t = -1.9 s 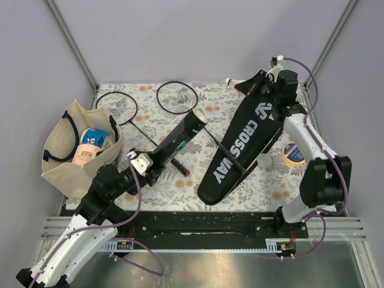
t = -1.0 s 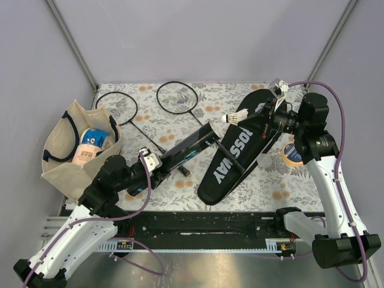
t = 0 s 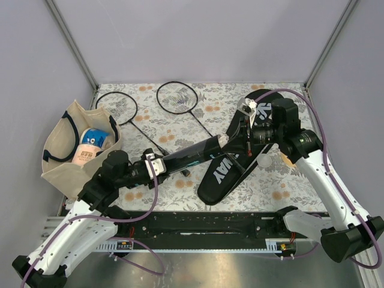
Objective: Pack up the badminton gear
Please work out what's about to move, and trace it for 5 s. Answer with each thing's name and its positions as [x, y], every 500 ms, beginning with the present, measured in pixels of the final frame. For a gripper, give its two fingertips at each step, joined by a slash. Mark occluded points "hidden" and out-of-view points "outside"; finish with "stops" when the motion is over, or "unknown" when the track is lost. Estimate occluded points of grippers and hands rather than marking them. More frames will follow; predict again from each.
black shuttlecock tube: [178, 161] [179, 163] [179, 163] [178, 161] [178, 160] [178, 161] [178, 161] [178, 160] [179, 165] [179, 170] [179, 169]
white shuttlecock: [221, 142] hidden hidden hidden [216, 142] [217, 142] [217, 142] hidden [220, 147] [221, 156] [221, 155]
robot's left gripper: [165, 158]/[171, 175] [166, 159]/[171, 176] [166, 158]/[171, 175] [165, 159]/[170, 175] [163, 157]/[170, 173] [163, 159]/[170, 175] [166, 159]/[172, 175] [166, 158]/[173, 174] [166, 160]/[172, 177] [169, 166]/[174, 184] [169, 164]/[174, 182]
robot's right gripper: [221, 151]/[221, 150] [216, 156]/[216, 155] [213, 155]/[214, 154] [212, 152]/[214, 147] [217, 141]/[223, 135] [220, 136]/[229, 130] [213, 145]/[219, 141] [207, 144]/[213, 141] [223, 127]/[232, 124] [249, 131]/[259, 137] [262, 146]/[270, 154]

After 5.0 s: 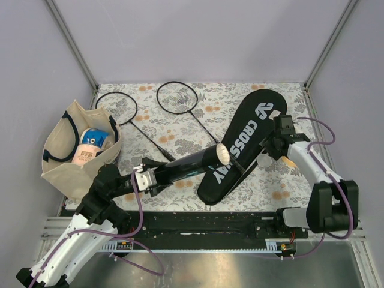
black shuttlecock tube: [179, 169] [179, 168] [179, 168] [179, 166] [179, 163] [178, 163] [178, 164] [178, 165] [176, 170] [173, 174] [171, 173]
white shuttlecock: [221, 155] [221, 153] [220, 152] [220, 149] [220, 146] hidden hidden hidden hidden hidden hidden
translucent round tube lid: [264, 160] [264, 160] [264, 159] [262, 147] [240, 127] [222, 145] [221, 152] [220, 153] [218, 163] [215, 169] [212, 169]
robot's left gripper: [169, 164]/[174, 182] [168, 163]/[174, 181] [168, 163]/[174, 181] [168, 162]/[174, 179] [163, 160]/[169, 176] [159, 160]/[165, 176] [157, 160]/[162, 177] [158, 161]/[162, 178] [159, 164]/[164, 182] [159, 167]/[163, 183] [163, 164]/[167, 181]
robot's right gripper: [262, 146]/[270, 154] [256, 156]/[260, 159] [258, 158]/[258, 158] [259, 142]/[259, 142] [235, 128]/[235, 128] [224, 147]/[224, 147] [222, 157]/[222, 157] [220, 160]/[220, 160] [215, 170]/[215, 170] [212, 176]/[212, 176] [207, 176]/[207, 176]

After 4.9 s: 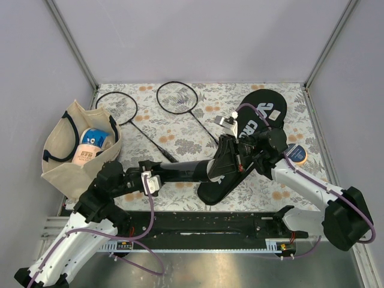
black shuttlecock tube: [172, 173] [171, 172] [170, 169] [168, 170] [166, 170] [165, 170] [164, 168] [167, 166] [170, 164] [174, 154] [180, 137]
translucent round tube lid: [212, 170] [210, 166] [205, 153] [203, 157] [203, 162] [201, 164] [200, 160] [202, 153] [205, 146] [206, 130] [207, 104]
robot's left gripper: [163, 164]/[167, 181] [162, 165]/[167, 182] [165, 165]/[172, 181] [164, 163]/[170, 179] [163, 163]/[168, 179] [162, 164]/[166, 180] [161, 162]/[166, 177] [161, 158]/[168, 173] [163, 160]/[170, 175] [164, 163]/[170, 177] [168, 140]/[178, 154]
robot's right gripper: [208, 177]/[208, 177] [205, 173]/[205, 173] [199, 156]/[199, 156] [198, 163]/[198, 163] [198, 169]/[198, 169] [197, 170]/[197, 170] [197, 165]/[197, 165] [201, 142]/[201, 143] [203, 141]/[204, 141] [204, 138]/[207, 138] [229, 115]/[244, 111]

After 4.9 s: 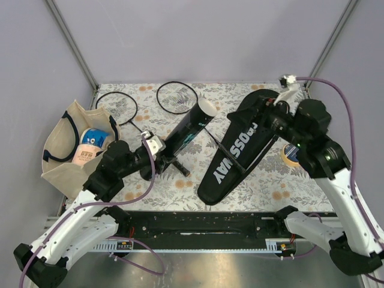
black shuttlecock tube: [179, 138] [189, 131] [196, 128] [199, 127] [241, 118] [271, 132] [280, 136] [279, 138] stops
translucent round tube lid: [208, 107] [206, 84] [208, 75] [214, 74] [255, 65] hidden hidden hidden [296, 112] stops
robot's left gripper: [168, 142]/[177, 157] [182, 140]/[191, 149] [192, 139]/[200, 146] [189, 139]/[201, 150] [174, 143]/[189, 154] [151, 139]/[171, 143] [142, 138]/[163, 140] [144, 142]/[165, 143] [147, 146]/[168, 149] [150, 150]/[170, 150] [161, 150]/[178, 147]
robot's right gripper: [227, 114]/[242, 112] [210, 126]/[219, 122] [190, 128]/[198, 126] [191, 125]/[198, 125] [246, 111]/[255, 119] [275, 124]/[286, 135] [280, 124]/[295, 137] [256, 114]/[272, 122] [223, 141]/[236, 143] [218, 147]/[227, 147] [215, 150]/[220, 150]

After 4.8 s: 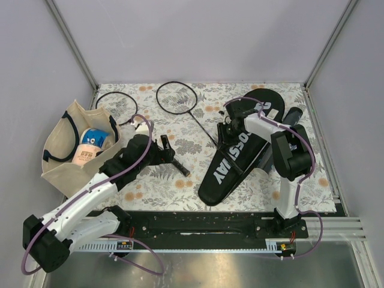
black badminton racket with string logo: [200, 125] [194, 129] [190, 133] [189, 134] [190, 134] [195, 123] [224, 110] [254, 95] [260, 93] [256, 96] [252, 107]
black Crossway racket cover: [242, 145] [241, 146] [241, 146] [241, 146] [241, 146] [241, 146] [241, 146] [241, 146] [237, 146] [231, 147] [209, 141]
robot's left gripper: [155, 153]/[174, 152] [172, 146]/[186, 141] [185, 146]/[195, 142] [195, 145]/[195, 145] [196, 144]/[196, 143] [197, 137]/[201, 134] [185, 137]/[196, 136] [200, 159]/[212, 163] [207, 164]/[215, 166] [200, 165]/[200, 165] [182, 164]/[193, 163]
robot's right gripper: [218, 149]/[224, 149] [210, 155]/[214, 155] [202, 162]/[206, 163] [197, 164]/[203, 165] [191, 159]/[196, 162] [192, 158]/[192, 158] [208, 140]/[208, 141] [234, 133]/[235, 134] [235, 139]/[237, 140] [234, 141]/[236, 142] [234, 145]/[235, 146]

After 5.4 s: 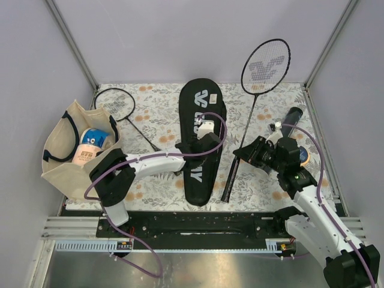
black badminton racket with string logo: [251, 112] [251, 113] [251, 115] [250, 116] [246, 130] [237, 152] [232, 164] [229, 166] [227, 166] [226, 166] [221, 164]
robot's left gripper: [202, 152]/[213, 153] [203, 160]/[213, 161] [204, 160]/[213, 161] [211, 161]/[212, 161] [209, 157]/[209, 157] [207, 155]/[207, 155] [209, 156]/[209, 156] [204, 157]/[214, 159] [203, 161]/[211, 163] [205, 161]/[205, 161] [204, 162]/[204, 162]
robot's right gripper: [234, 152]/[236, 153] [235, 154]/[237, 155] [235, 155]/[237, 156] [234, 156]/[236, 157] [232, 164]/[234, 165] [229, 182]/[230, 184] [226, 189]/[227, 191] [225, 190]/[226, 192] [225, 191]/[226, 192] [224, 191]/[225, 192] [217, 184]/[218, 186]

